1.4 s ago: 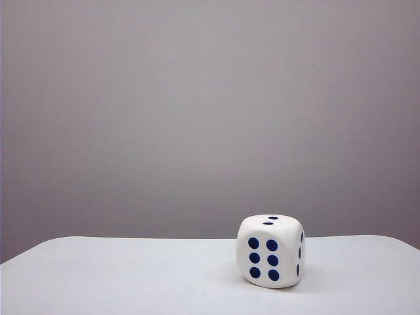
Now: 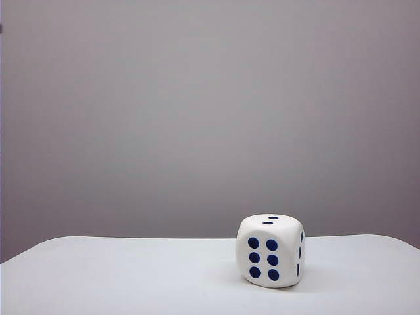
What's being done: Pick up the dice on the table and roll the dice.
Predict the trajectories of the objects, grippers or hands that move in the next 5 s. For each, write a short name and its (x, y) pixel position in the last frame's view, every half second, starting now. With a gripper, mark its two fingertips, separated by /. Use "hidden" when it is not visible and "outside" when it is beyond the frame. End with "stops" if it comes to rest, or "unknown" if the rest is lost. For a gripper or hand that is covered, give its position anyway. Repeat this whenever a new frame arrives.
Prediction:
large white dice: (270, 251) (270, 251) (270, 251) (270, 251) (266, 250) (287, 195) (268, 218) (244, 267) (235, 287) stops
robot's left gripper: outside (66, 34)/(66, 34) (81, 96)/(81, 96) (101, 109)/(101, 109) (99, 121)/(99, 121) (101, 119)/(101, 119) (108, 111)/(108, 111) (110, 110)/(110, 110) (83, 127)/(83, 127) (32, 82)/(32, 82) outside
robot's right gripper: outside (366, 58)/(367, 58) (306, 144)/(312, 145) (282, 205)/(301, 216) (277, 231)/(281, 234) (294, 163)/(295, 164) (268, 70)/(280, 93) outside/(283, 16) (311, 44)/(329, 73) (334, 34)/(338, 42) outside

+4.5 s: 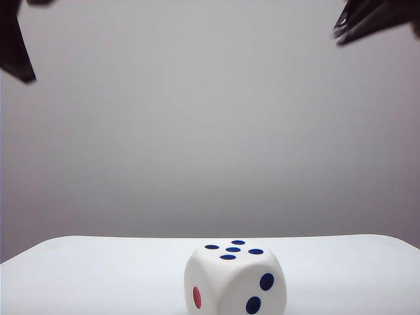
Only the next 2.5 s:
robot's left gripper: (31, 81)/(31, 81) outside outside outside outside outside
robot's right gripper: (334, 33)/(339, 41) outside outside outside outside outside

